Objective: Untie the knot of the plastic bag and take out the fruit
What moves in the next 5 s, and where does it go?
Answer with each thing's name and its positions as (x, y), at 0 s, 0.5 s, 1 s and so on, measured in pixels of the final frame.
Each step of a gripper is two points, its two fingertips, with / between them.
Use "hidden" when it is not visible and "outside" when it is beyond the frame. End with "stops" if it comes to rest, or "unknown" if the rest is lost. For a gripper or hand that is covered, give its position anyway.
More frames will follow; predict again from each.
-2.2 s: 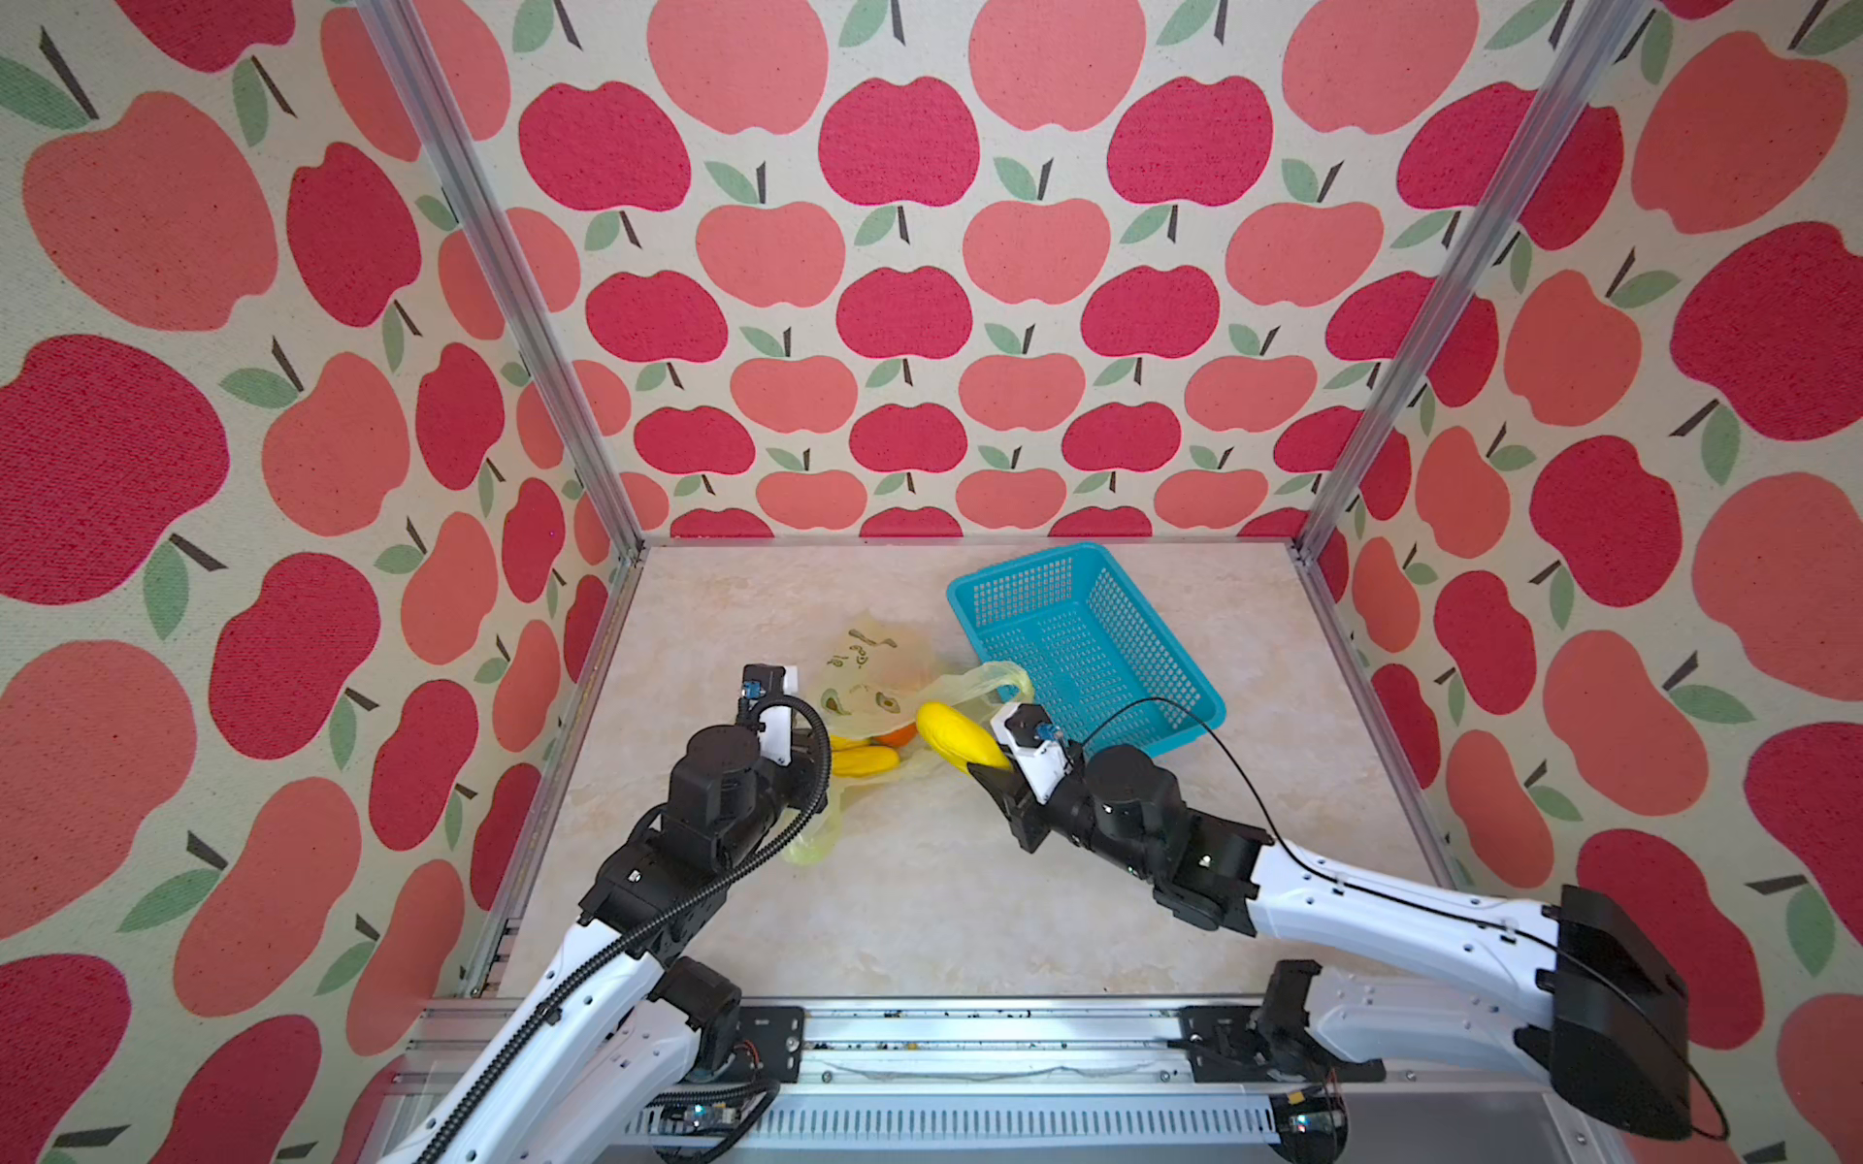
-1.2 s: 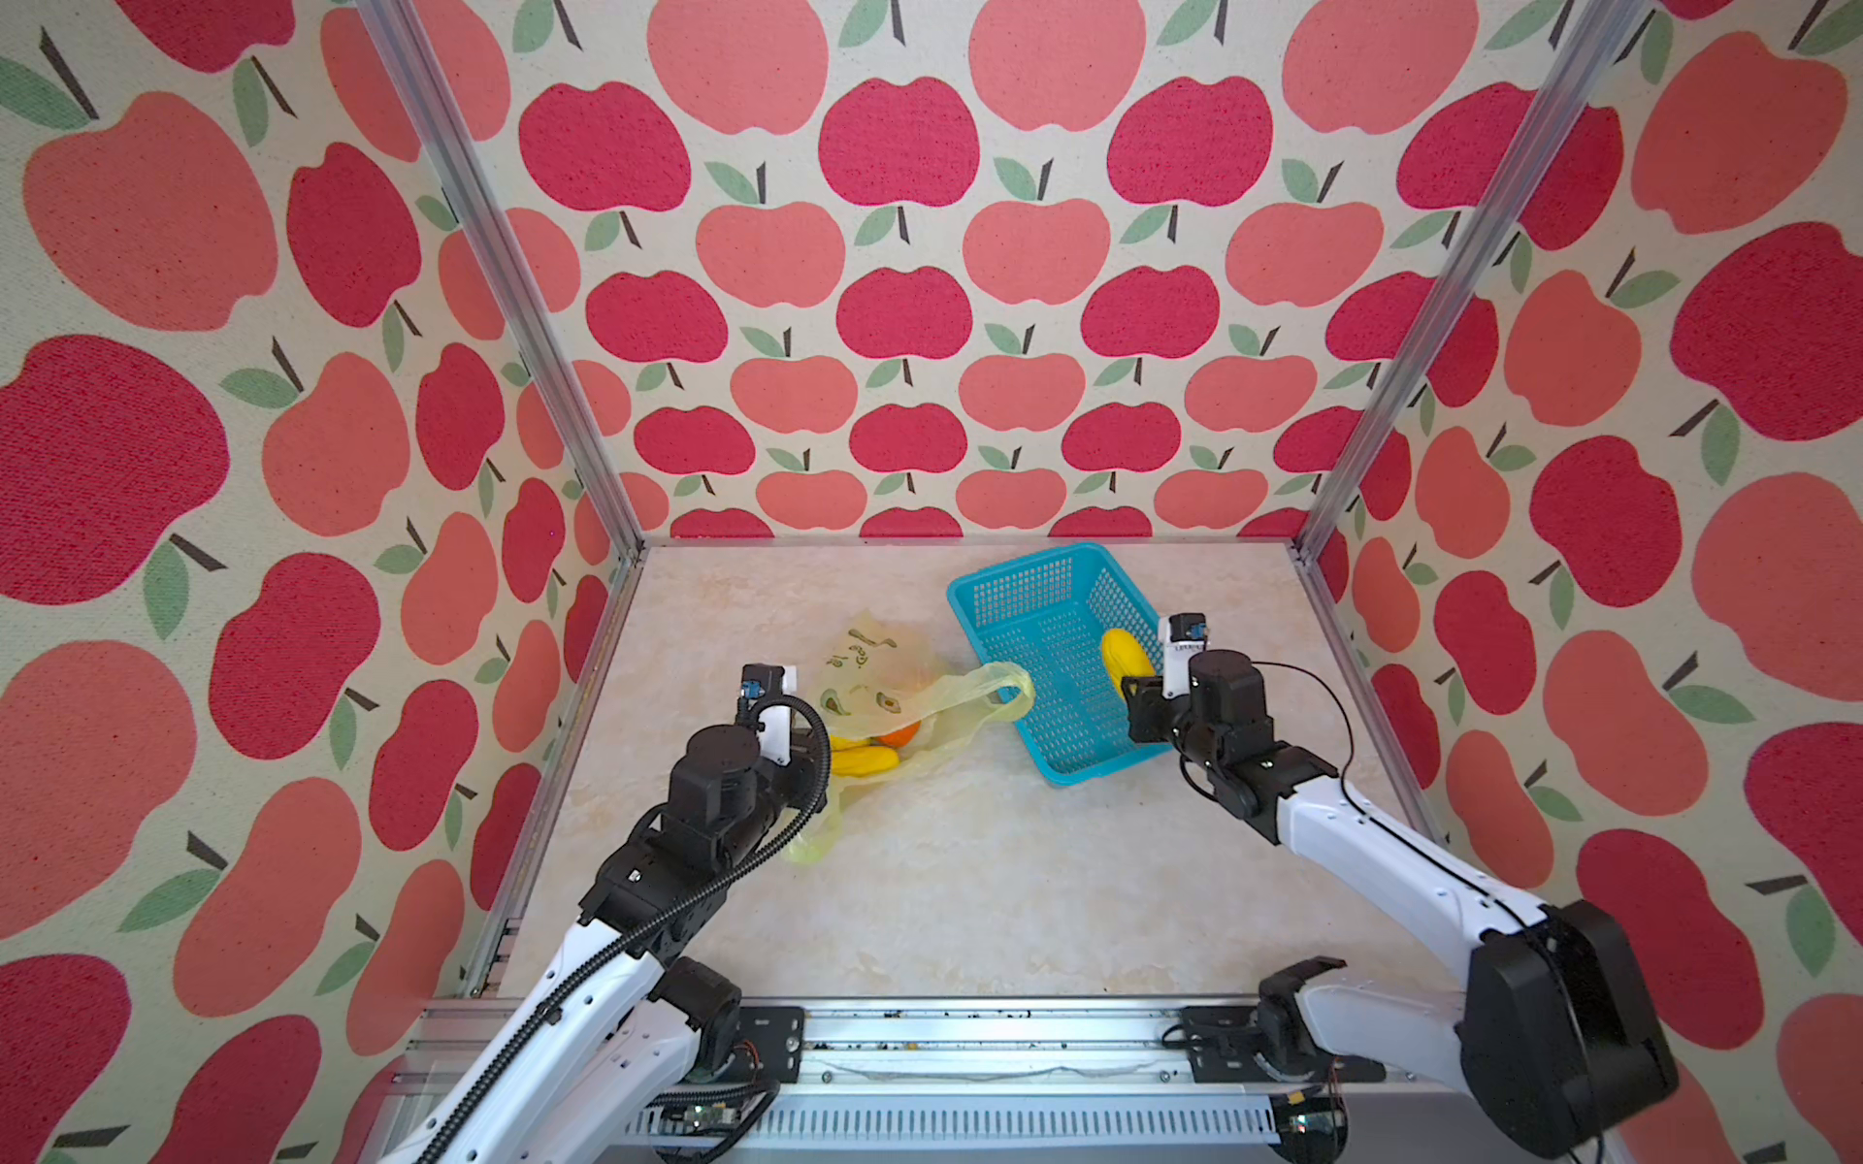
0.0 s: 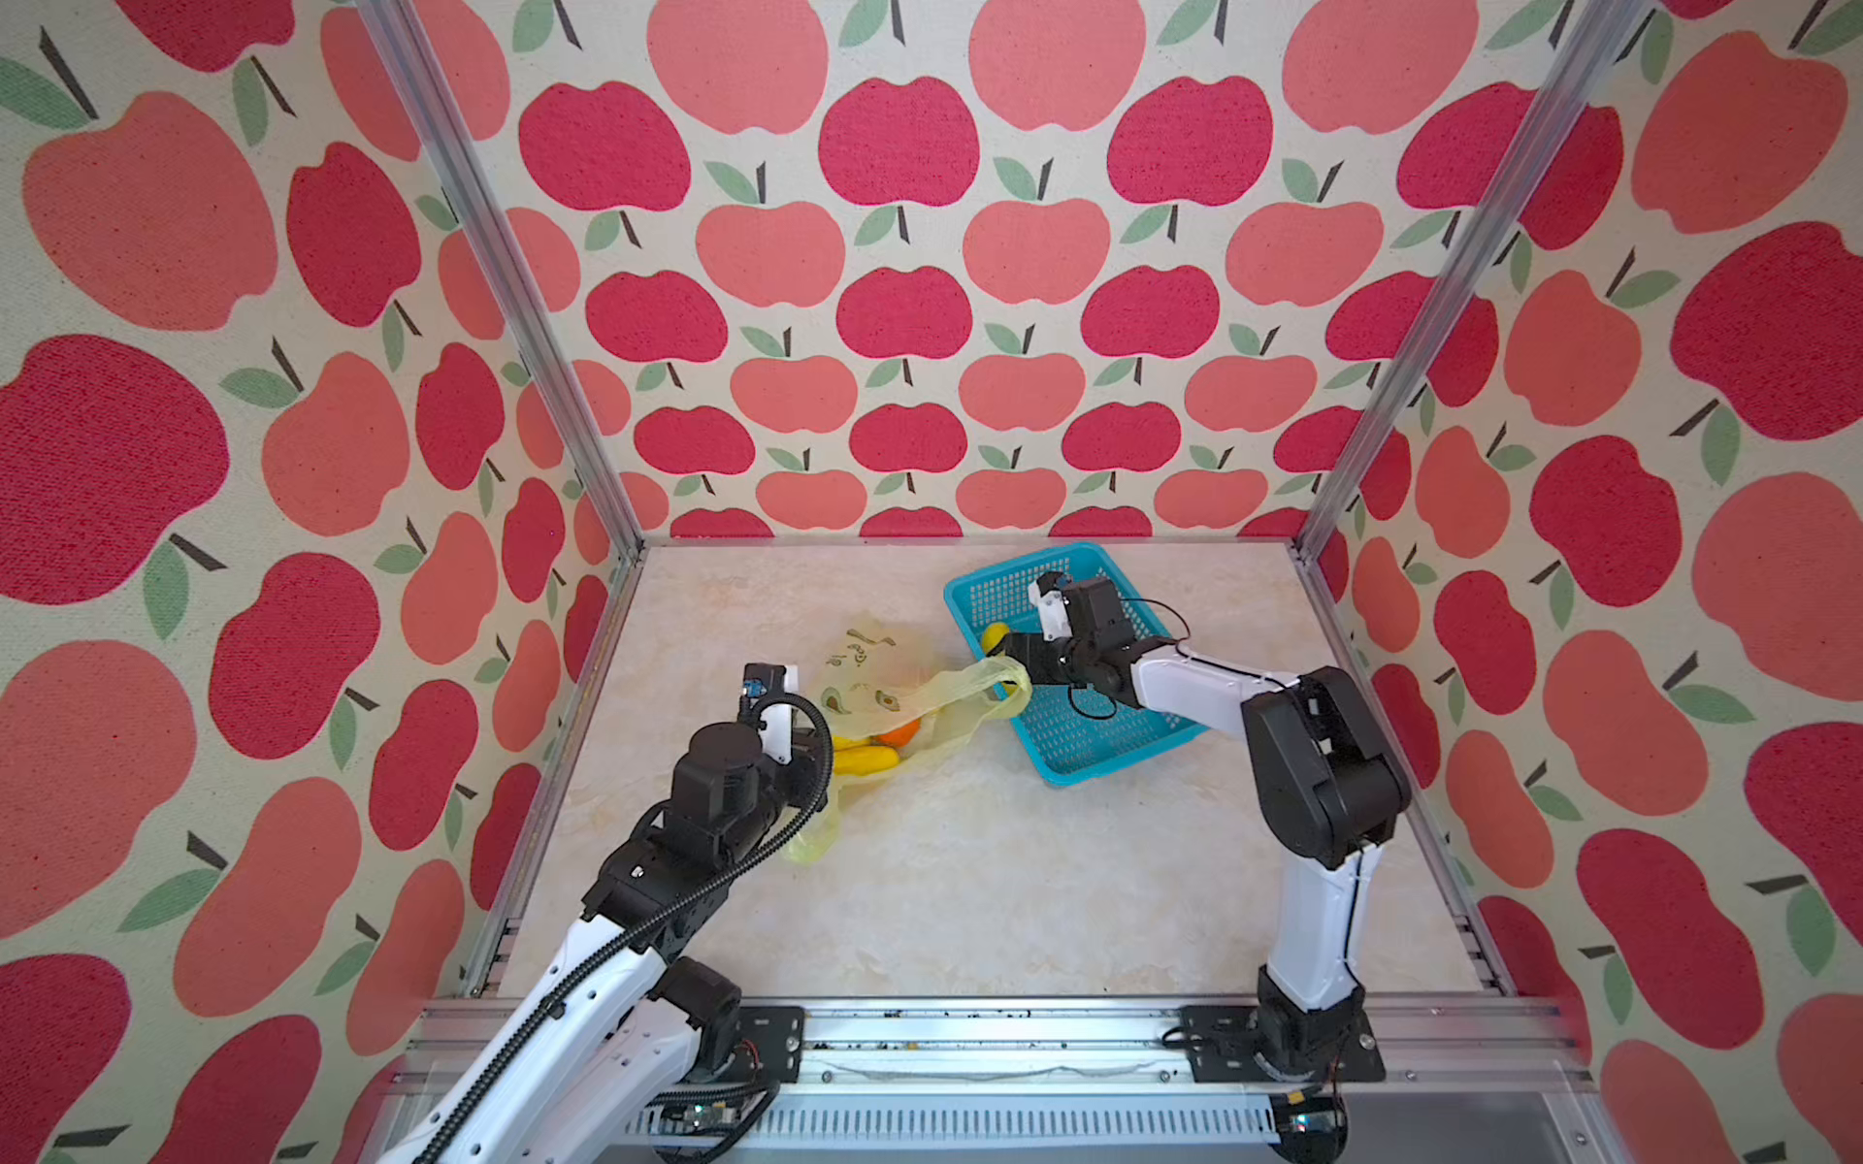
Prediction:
robot's right gripper: (988, 658)/(1032, 658) (1014, 647)/(1063, 629) (902, 756)/(921, 731) (880, 754)/(902, 730) (853, 784)/(894, 738) (838, 790)/(874, 750) (853, 785)/(869, 768) (875, 763)/(889, 746) stops

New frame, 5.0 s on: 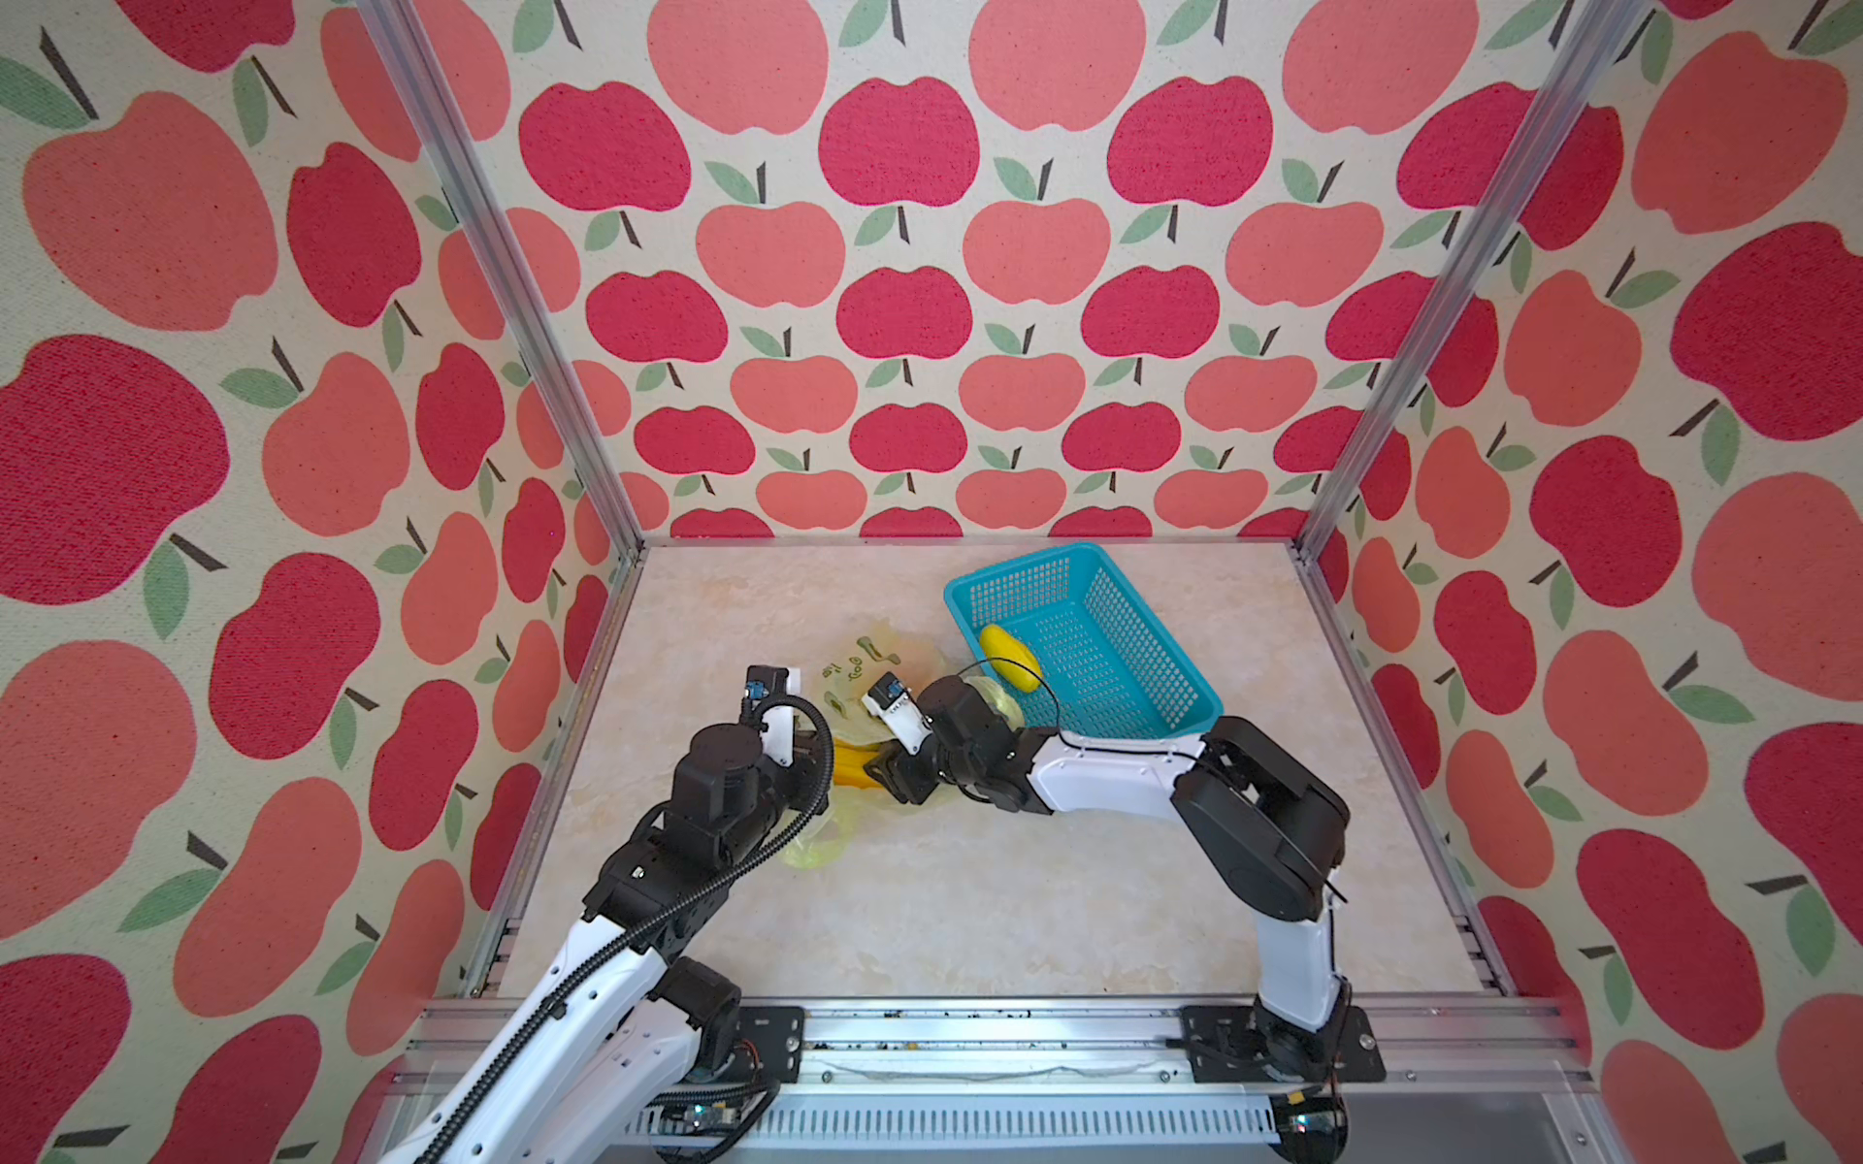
orange-yellow oblong fruit: (862, 765) (860, 763) (890, 756) (986, 713) (1089, 646) (1076, 640) (1051, 646) (1039, 658) stops
robot's right gripper: (866, 769)/(892, 741) (853, 779)/(878, 752) (887, 761)/(903, 742) (977, 763)/(993, 739) (1088, 668)/(1111, 664) (1068, 653)/(1088, 653) (1038, 652)/(1059, 651) (1050, 663)/(1093, 660) (957, 708)/(986, 678) (883, 785)/(897, 763) (877, 749)/(913, 717)

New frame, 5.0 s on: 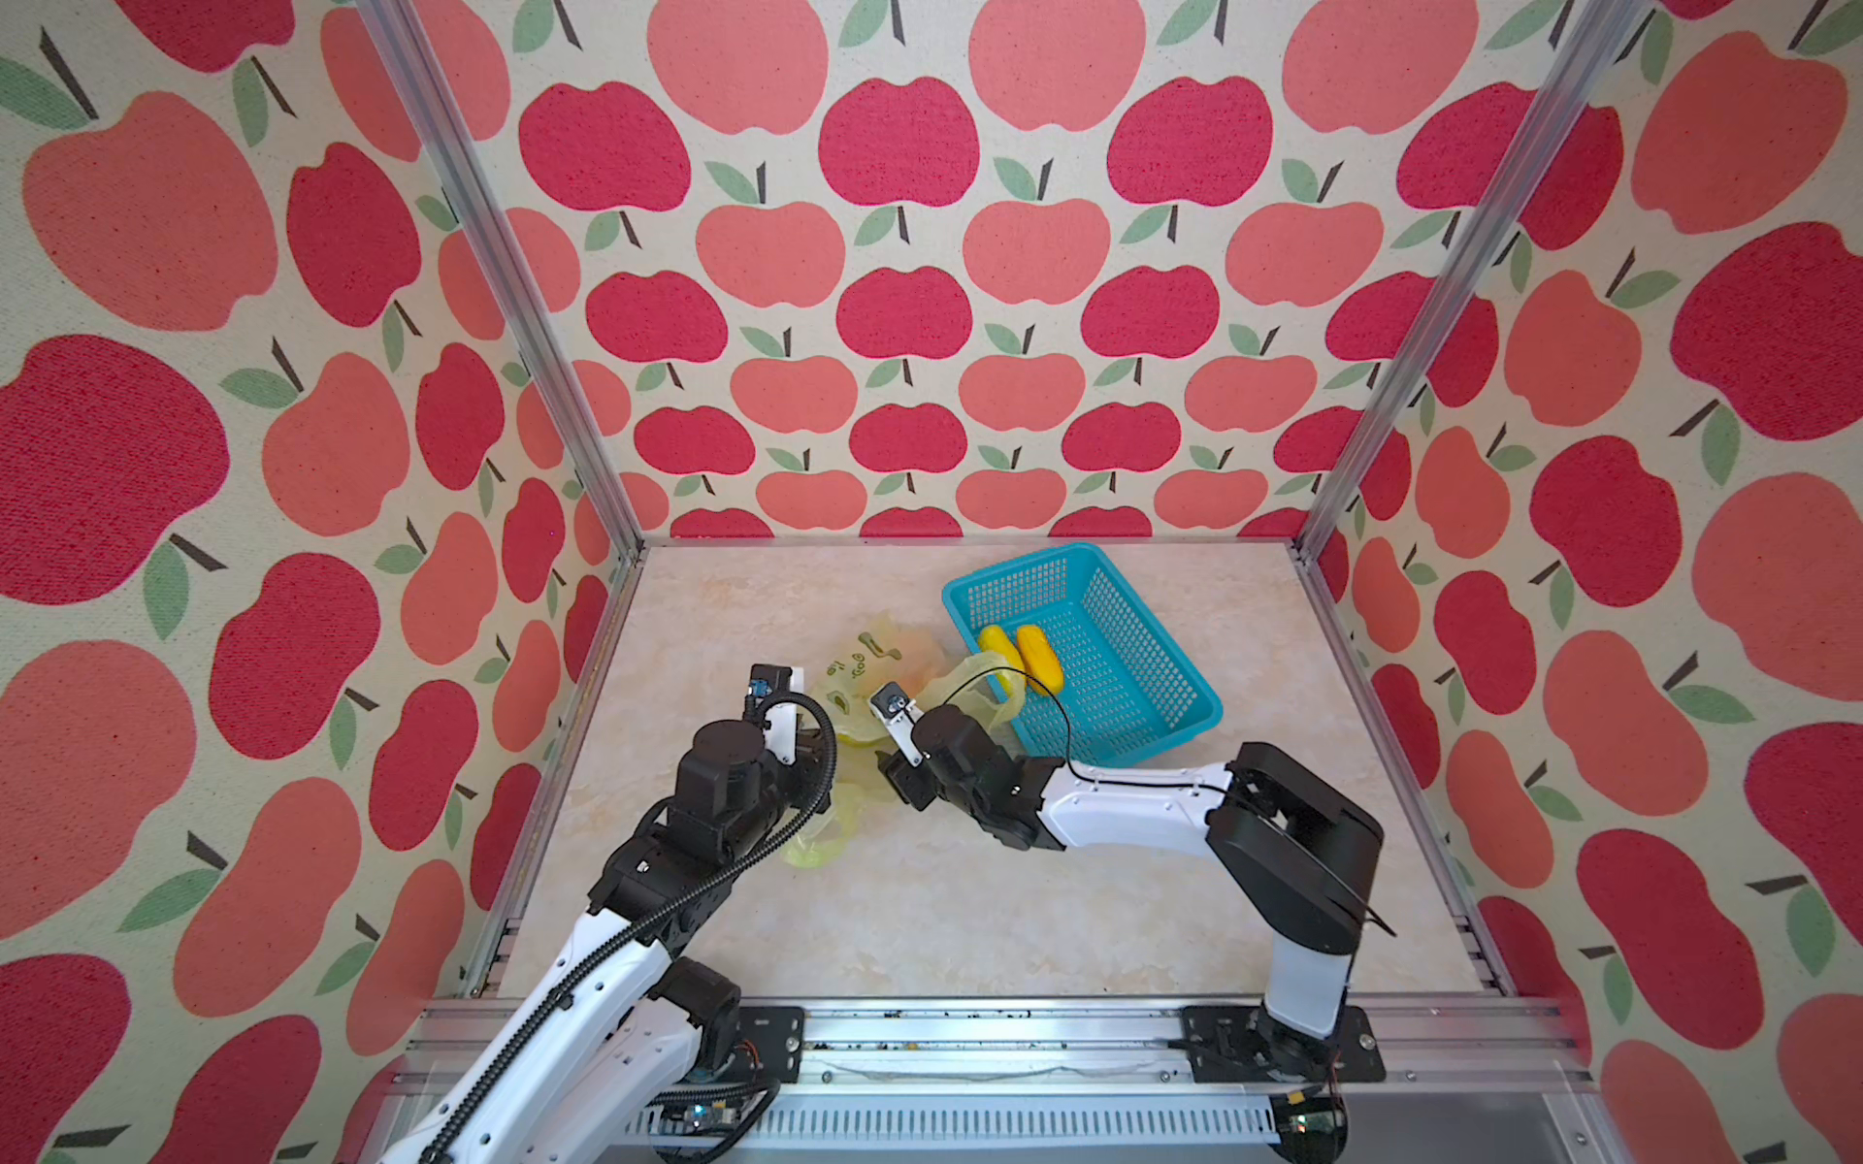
round orange: (902, 690) hidden hidden hidden (908, 736) (974, 709) (1097, 657) (1100, 622) (1078, 615) stops
robot's right gripper: (878, 754)/(912, 722) (880, 715)/(939, 681) (859, 705)/(918, 673) (866, 715)/(903, 696) (896, 745)/(931, 719) (932, 753)/(967, 718) (1095, 664)/(1139, 660) (1081, 641)/(1119, 644) (1052, 622)/(1086, 625) (1036, 620)/(1088, 625) (1059, 601)/(1120, 605)

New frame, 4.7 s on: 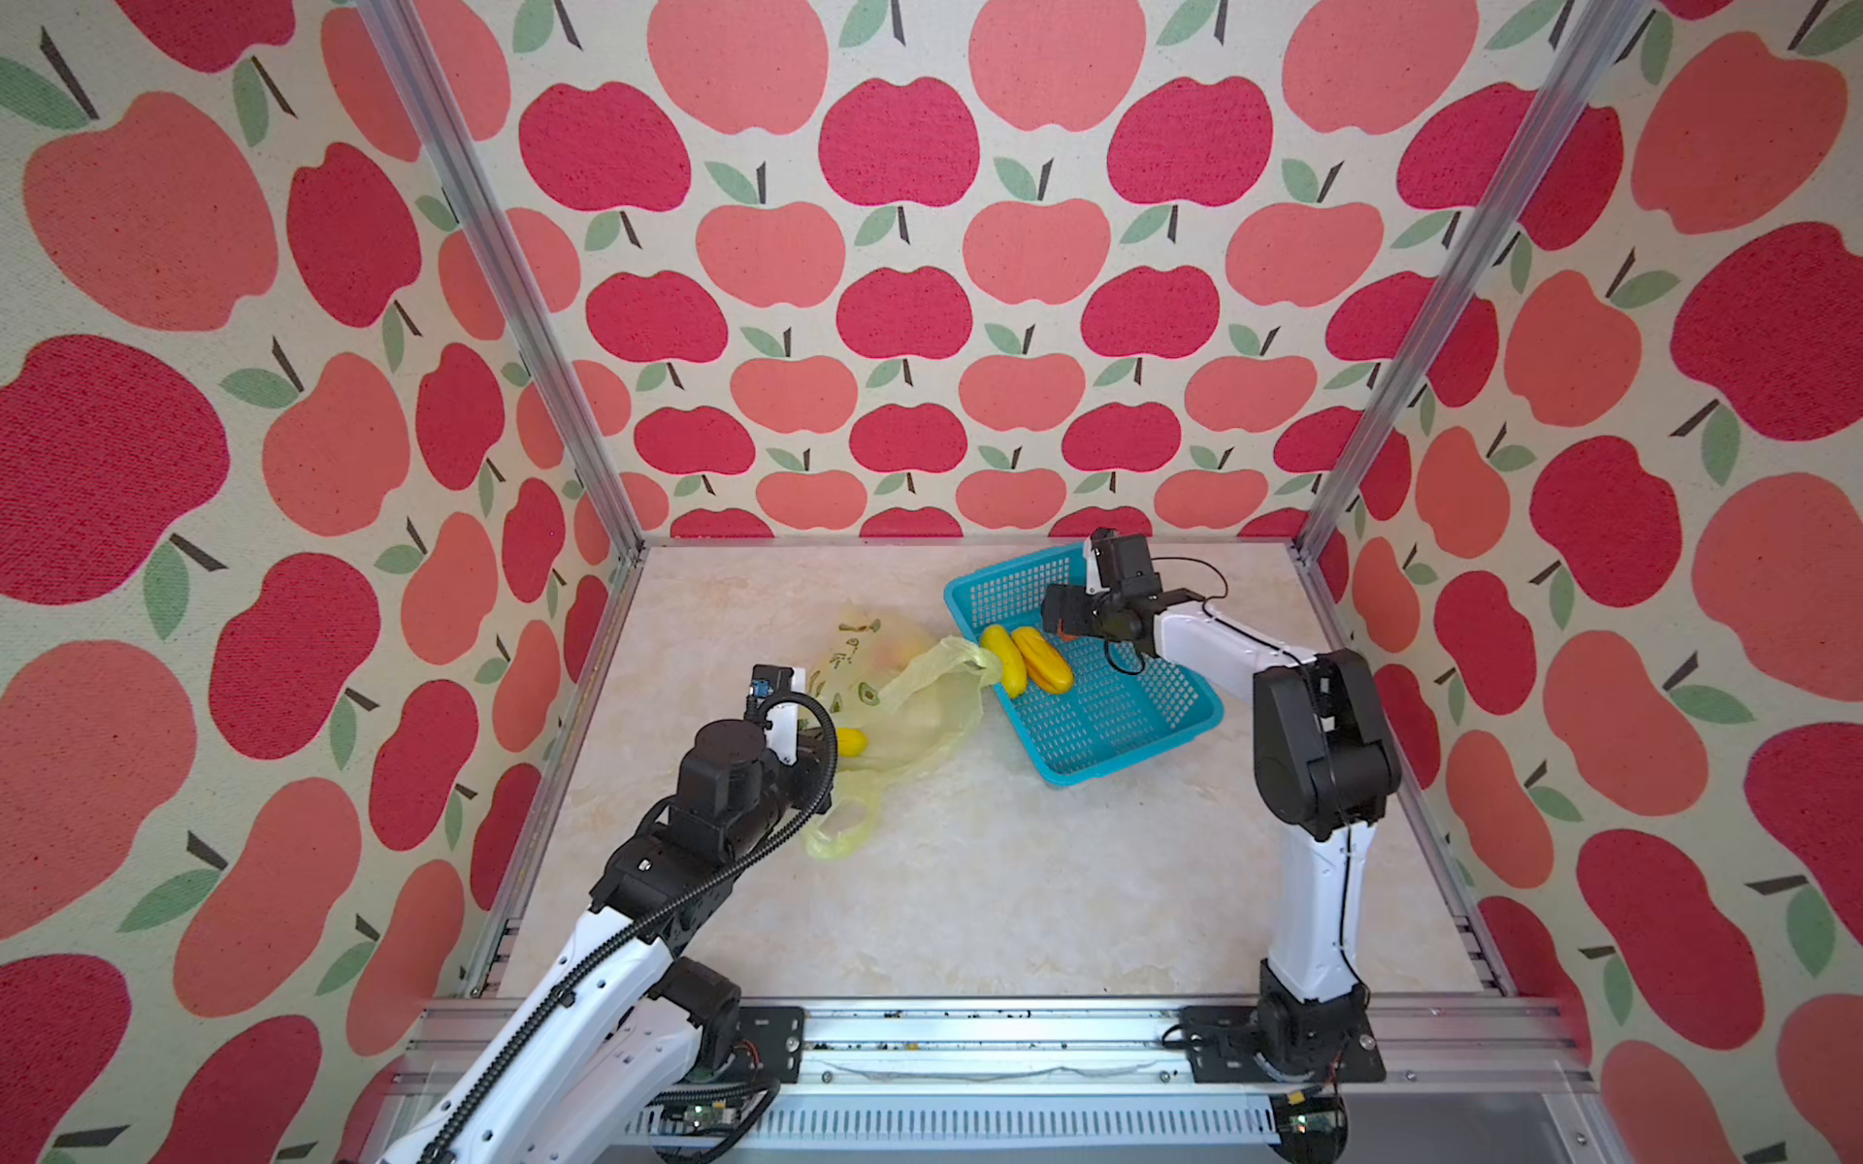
translucent yellow plastic bag: (885, 719) (885, 719) (884, 719) (882, 725) (873, 736) (853, 737) stops
yellow oblong fruit: (833, 739) (833, 739) (833, 739) (833, 739) hidden (824, 771) (820, 763) (828, 760) (848, 748) (954, 695) (1046, 662)
robot's left gripper: (829, 728)/(830, 729) (825, 727)/(827, 728) (826, 729)/(828, 729) (825, 728)/(827, 729) (791, 726)/(793, 726) stops
robot's right gripper: (1043, 607)/(1099, 613) (1011, 647)/(1061, 630) (903, 746)/(920, 727) (853, 760)/(868, 744) (782, 838)/(810, 794) (824, 773)/(866, 732) (800, 770)/(844, 731) (805, 769)/(828, 748) (844, 764)/(860, 744) (940, 752)/(957, 732) (1064, 685)/(1083, 679)

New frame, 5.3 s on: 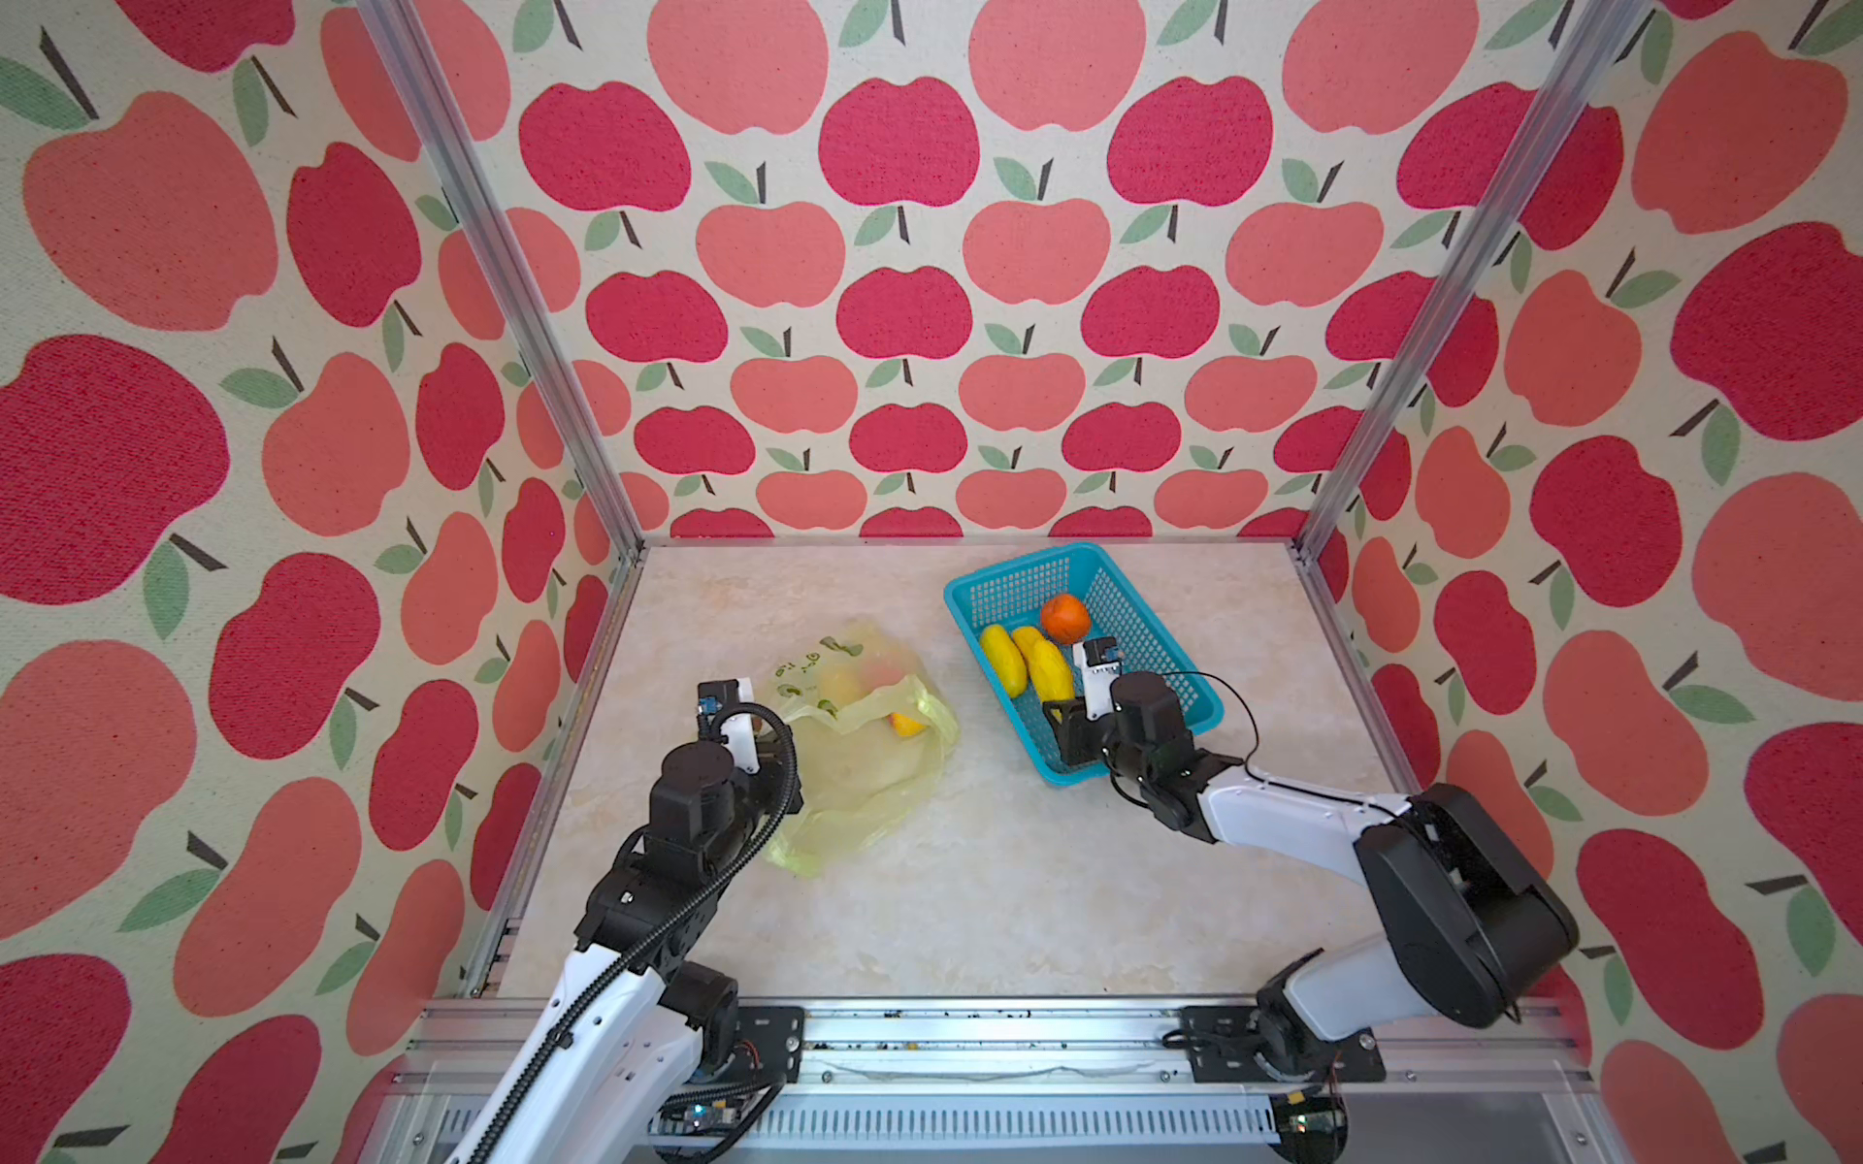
robot's right gripper: (1044, 707)/(1062, 704) (1047, 718)/(1065, 714) (1047, 696)/(1066, 691) (1027, 725)/(1049, 720) (1021, 710)/(1071, 697) (971, 751)/(1020, 707) (860, 793)/(880, 765) (820, 799)/(840, 771) (795, 795)/(824, 767) (742, 783)/(789, 745) (728, 770)/(768, 743)

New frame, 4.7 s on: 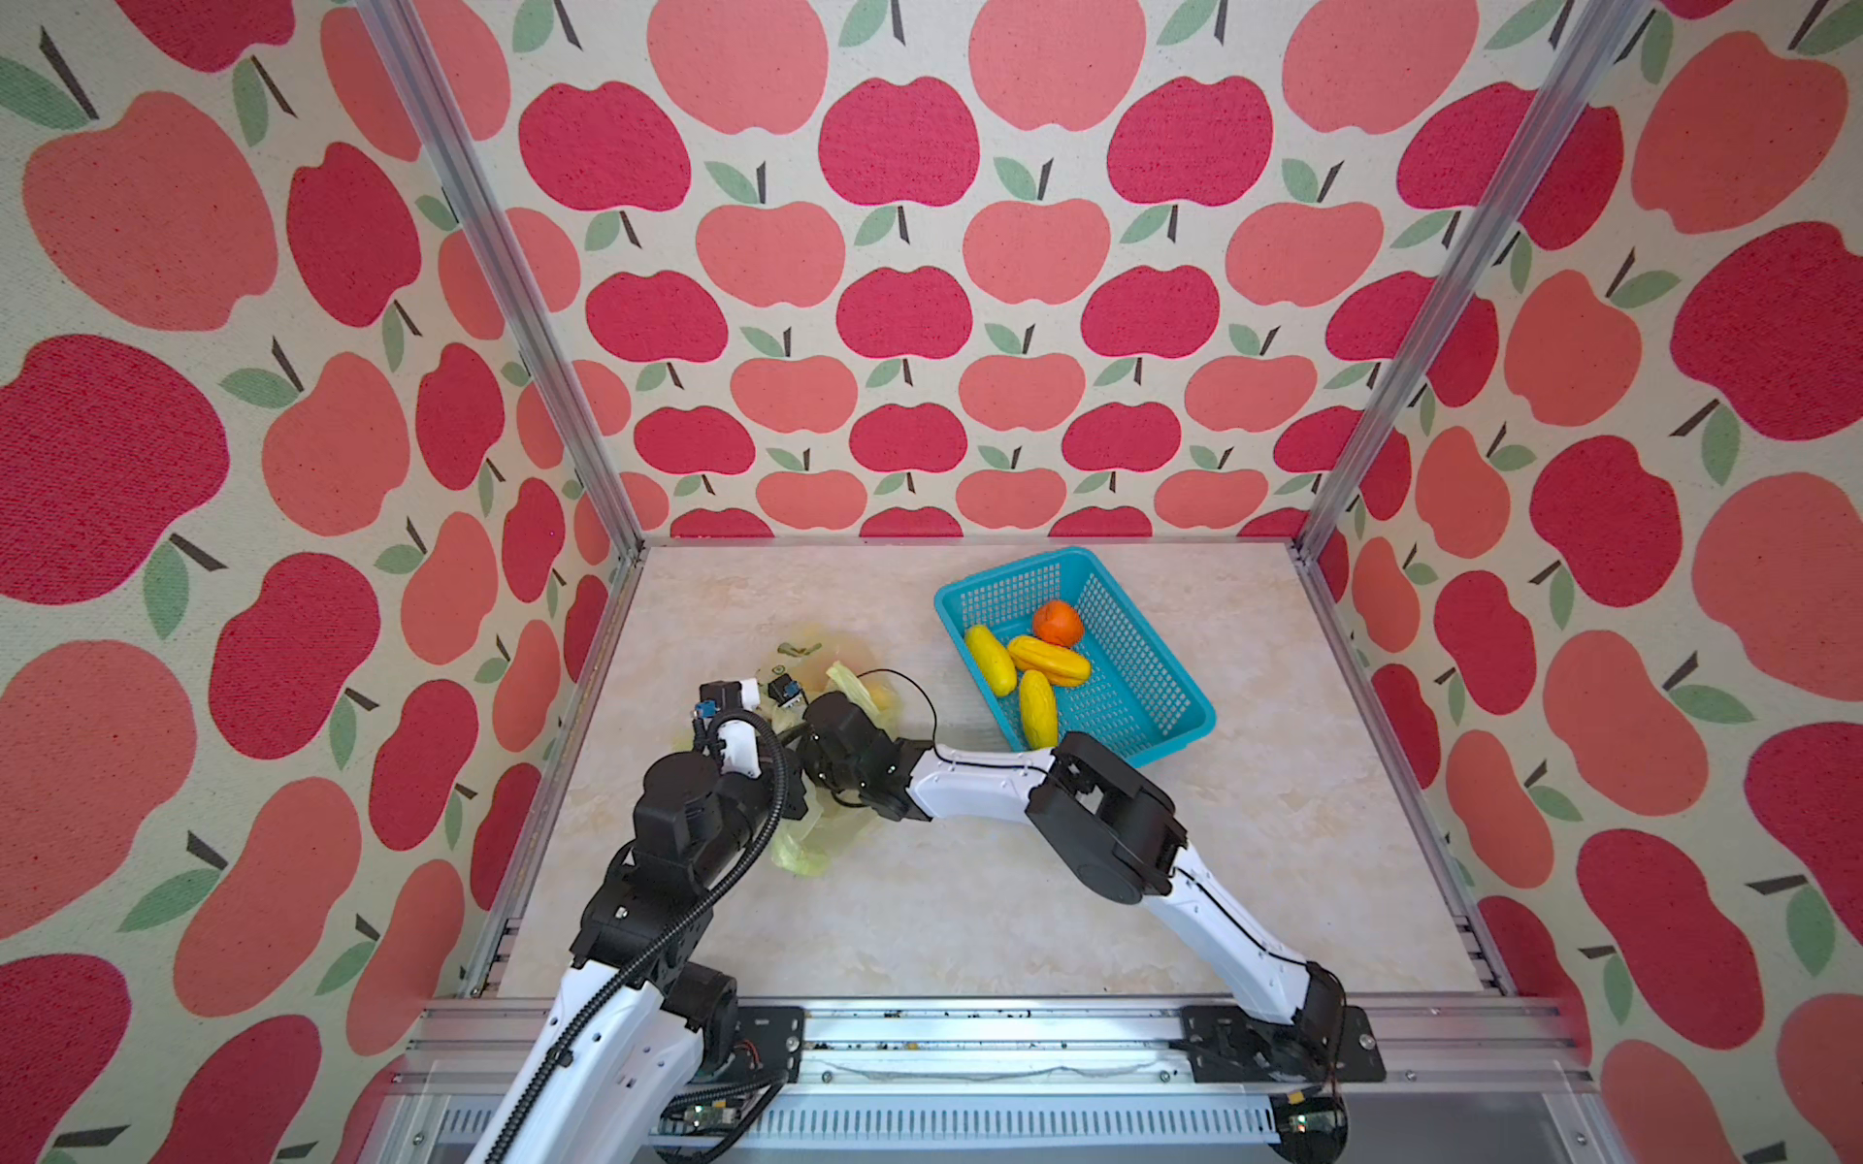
green apple: hidden hidden hidden hidden (873, 757) (1018, 692) (1099, 671) (1104, 685) hidden (1103, 695) (1103, 695)
robot's right gripper: (727, 779)/(775, 743) (756, 766)/(786, 747) (760, 753)/(808, 725) (776, 745)/(806, 726) (852, 772)/(880, 740) (994, 684)/(1033, 664) (1093, 672)/(1134, 670) (1087, 673)/(1125, 671) (1075, 676)/(1136, 675) (1021, 683)/(1063, 667) (868, 762)/(886, 740)

